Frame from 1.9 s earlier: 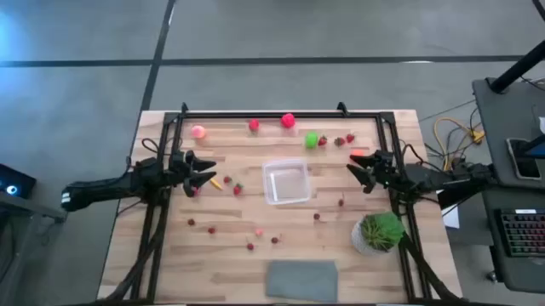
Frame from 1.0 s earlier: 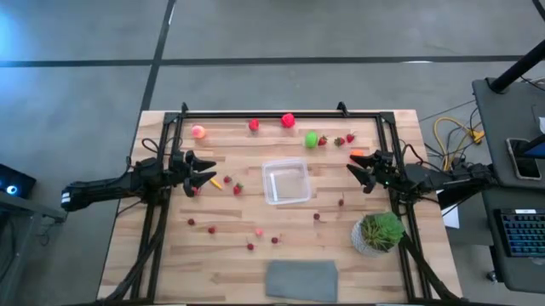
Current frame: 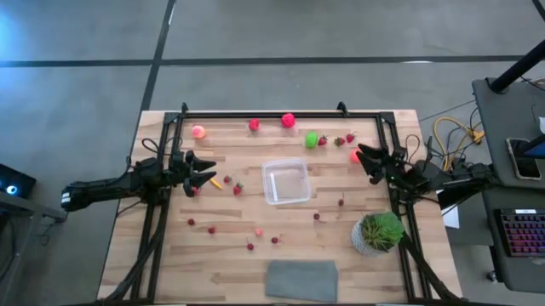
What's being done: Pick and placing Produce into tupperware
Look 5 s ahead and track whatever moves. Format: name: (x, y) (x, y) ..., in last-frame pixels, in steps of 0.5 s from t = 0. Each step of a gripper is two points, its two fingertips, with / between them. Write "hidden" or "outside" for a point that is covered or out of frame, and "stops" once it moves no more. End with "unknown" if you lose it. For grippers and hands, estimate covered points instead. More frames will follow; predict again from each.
robot's right gripper: (355, 151)/(358, 144) (375, 137)/(368, 136) (370, 128)/(369, 124) (356, 157)/(366, 159) (348, 195)/(361, 194) (340, 202)/(352, 200) (339, 203)/(350, 200) (339, 203)/(345, 201) (338, 201)/(340, 200) (307, 181)/(309, 179) (291, 190)/(297, 184)

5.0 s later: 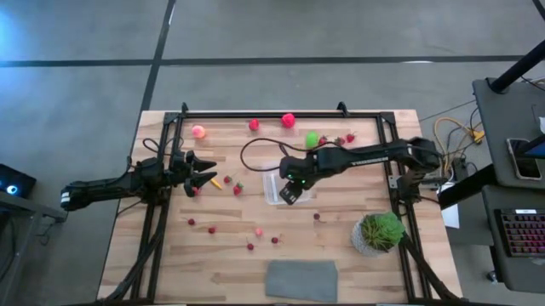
robot's left gripper: (217, 166)/(218, 174) (217, 166)/(218, 174) (217, 166)/(218, 174) (217, 166)/(218, 174) (217, 166)/(218, 174) (217, 166)/(218, 174) (217, 166)/(218, 174) (217, 166)/(218, 174) (217, 166)/(218, 174) (217, 166)/(218, 174) (212, 156)/(209, 163)
robot's right gripper: (291, 190)/(297, 184) (320, 161)/(330, 155) (354, 160)/(368, 156) (348, 160)/(365, 154) (351, 158)/(367, 152) (350, 160)/(365, 153) (352, 160)/(363, 154) (340, 161)/(351, 157) (343, 156)/(355, 152) (347, 163)/(358, 157) (346, 163)/(357, 157)

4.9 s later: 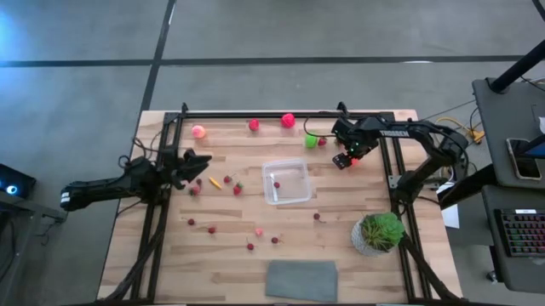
robot's left gripper: (214, 158)/(212, 165) (204, 147)/(200, 153) (210, 145)/(212, 149) (187, 134)/(196, 139) (187, 133)/(197, 137) (192, 126)/(198, 133) (189, 123)/(194, 132) (190, 114)/(196, 123) (193, 122)/(204, 132) (193, 131)/(204, 139) (197, 124)/(208, 133)
robot's right gripper: (347, 163)/(357, 157) (345, 157)/(357, 151) (342, 152)/(355, 148) (348, 147)/(363, 143) stops

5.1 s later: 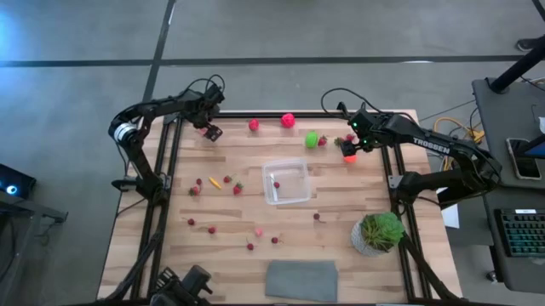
pink peach: (203, 129) (204, 129) (204, 130) hidden (275, 151) (280, 160) (289, 175) (295, 186) (290, 184) stops
robot's left gripper: (198, 124)/(208, 133) (201, 124)/(210, 134) (202, 124)/(210, 133) (208, 130)/(215, 137) (261, 140)/(263, 149) (280, 163)/(284, 171) (274, 161)/(281, 172) (244, 152)/(254, 164) (236, 154)/(246, 166) stops
robot's right gripper: (349, 150)/(365, 145) (349, 150)/(365, 146) (349, 149)/(365, 146) (349, 149)/(365, 146) (349, 150)/(365, 145) (350, 152)/(366, 146) (351, 152)/(366, 145) (350, 157)/(366, 151) (344, 160)/(360, 155) (342, 160)/(357, 155) (348, 162)/(358, 158)

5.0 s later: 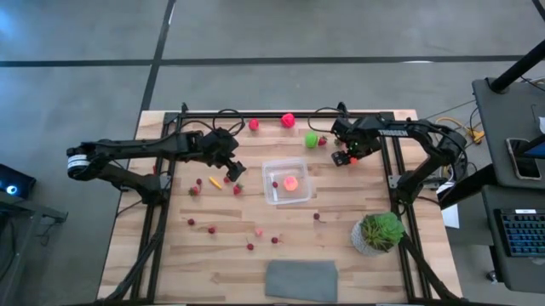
orange fruit: (351, 157) (333, 163) (309, 168) (284, 174) (273, 178) stops
robot's left gripper: (235, 155)/(246, 167) (235, 155)/(246, 167) (237, 155)/(247, 166) (237, 155)/(247, 166) (229, 160)/(240, 172) (222, 166)/(227, 183) (224, 170)/(228, 183) (224, 174)/(227, 186) (224, 174)/(227, 185) (225, 175)/(227, 183) (225, 174)/(228, 180)
robot's right gripper: (348, 162)/(358, 158) (338, 165)/(347, 159) (303, 182)/(308, 172) (289, 178)/(295, 165) (299, 153)/(310, 138) (322, 145)/(336, 133) (327, 151)/(342, 141) (324, 151)/(338, 141) (319, 149)/(333, 139) stops

